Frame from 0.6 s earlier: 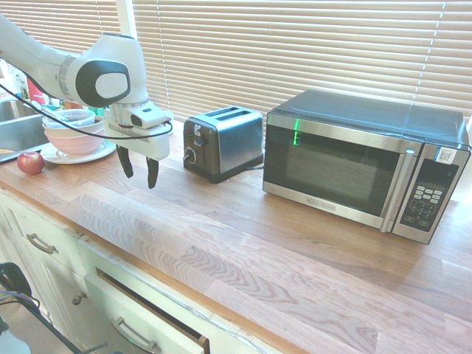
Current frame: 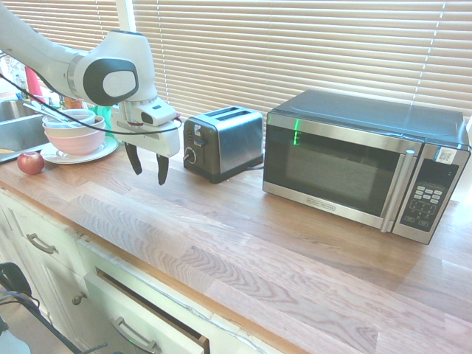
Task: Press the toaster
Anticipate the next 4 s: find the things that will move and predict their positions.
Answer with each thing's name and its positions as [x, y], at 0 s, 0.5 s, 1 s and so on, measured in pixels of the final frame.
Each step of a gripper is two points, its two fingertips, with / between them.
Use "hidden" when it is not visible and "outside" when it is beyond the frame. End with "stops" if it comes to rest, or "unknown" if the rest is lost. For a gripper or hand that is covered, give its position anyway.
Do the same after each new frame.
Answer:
gripper: [161, 183]/[139, 173] [187, 148]/[165, 141] [200, 134]/[179, 128] [200, 136]/[180, 129] [199, 133]/[185, 129] [198, 129]/[194, 128] [204, 131]/[204, 131] [205, 136]/[205, 136] [207, 137]/[207, 137]

